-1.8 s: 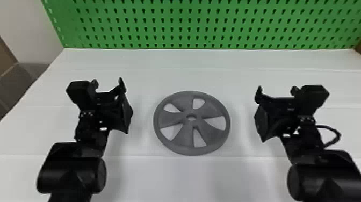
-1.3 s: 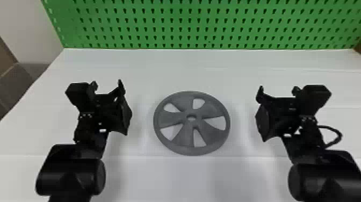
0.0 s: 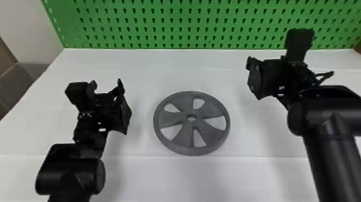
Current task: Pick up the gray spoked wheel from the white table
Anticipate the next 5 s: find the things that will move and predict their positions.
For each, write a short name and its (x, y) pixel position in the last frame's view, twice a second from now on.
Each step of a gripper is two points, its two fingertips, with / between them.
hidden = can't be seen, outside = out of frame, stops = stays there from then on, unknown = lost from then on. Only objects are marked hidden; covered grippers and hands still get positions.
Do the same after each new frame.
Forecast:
robot's left gripper: (100, 83)/(123, 82) (100, 83)/(123, 82) (102, 82)/(125, 81) (102, 82)/(125, 82) (107, 79)/(129, 80) (110, 79)/(132, 80) (111, 78)/(134, 80) (112, 78)/(134, 80) (111, 78)/(133, 79) (111, 76)/(133, 78) (112, 75)/(134, 77)
robot's right gripper: (251, 60)/(281, 59) (247, 59)/(278, 55) (243, 69)/(272, 67) (244, 88)/(271, 86) (245, 98)/(272, 95) (248, 104)/(274, 103) (247, 108)/(273, 108) (248, 109)/(274, 108) (235, 109)/(261, 108) (219, 111)/(244, 111) (218, 111)/(244, 111)

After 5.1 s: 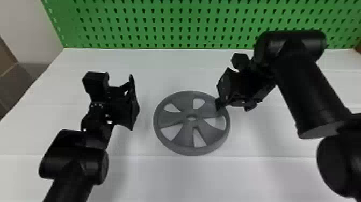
robot's right gripper: (218, 111)/(244, 111) (217, 111)/(243, 110) (220, 117)/(246, 117) (224, 120)/(249, 121) (222, 119)/(247, 121) (222, 120)/(247, 120) (218, 122)/(242, 122) (218, 124)/(242, 122) (217, 125)/(241, 124) (218, 125)/(238, 125) (221, 124)/(237, 123)

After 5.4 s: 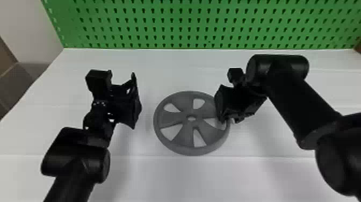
gray spoked wheel: (192, 122) (195, 124) (196, 125) (195, 116) (194, 102) (193, 77) (199, 59) (210, 52) (218, 53) (223, 59) (227, 65)
robot's left gripper: (116, 73)/(136, 76) (116, 74)/(137, 76) (117, 74)/(137, 77) (116, 75)/(137, 77) (112, 76)/(132, 78) (109, 76)/(129, 78) (107, 75)/(128, 76) (106, 74)/(127, 75) stops
robot's right gripper: (224, 123)/(235, 122) (229, 122)/(232, 122) (229, 122)/(232, 122) (229, 122)/(232, 122) (228, 102)/(231, 102) (229, 77)/(232, 77) (233, 61)/(236, 61) (249, 55)/(252, 55) (259, 54)/(262, 54) (268, 59)/(272, 59) (268, 68)/(272, 68)

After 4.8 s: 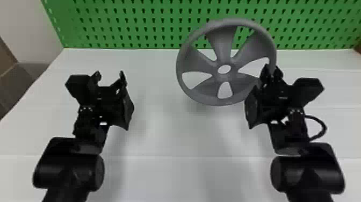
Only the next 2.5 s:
gray spoked wheel: (226, 62) (227, 69) stops
robot's right gripper: (268, 64)/(272, 65) (269, 72)/(273, 72) (268, 73)/(272, 74) stops

